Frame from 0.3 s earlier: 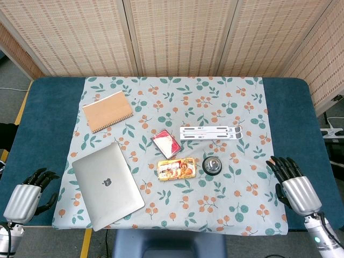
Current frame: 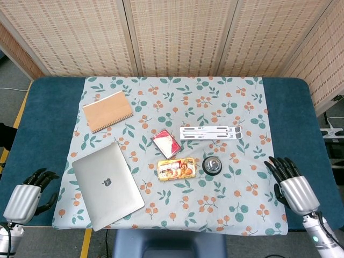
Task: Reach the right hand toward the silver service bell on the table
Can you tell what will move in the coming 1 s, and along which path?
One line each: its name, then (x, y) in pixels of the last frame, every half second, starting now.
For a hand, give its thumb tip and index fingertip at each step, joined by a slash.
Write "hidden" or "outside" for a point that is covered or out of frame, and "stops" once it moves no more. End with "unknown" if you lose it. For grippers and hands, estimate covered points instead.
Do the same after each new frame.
right robot hand: (276, 184)/(264, 162) (253, 180)/(240, 160) (223, 175)/(209, 159)

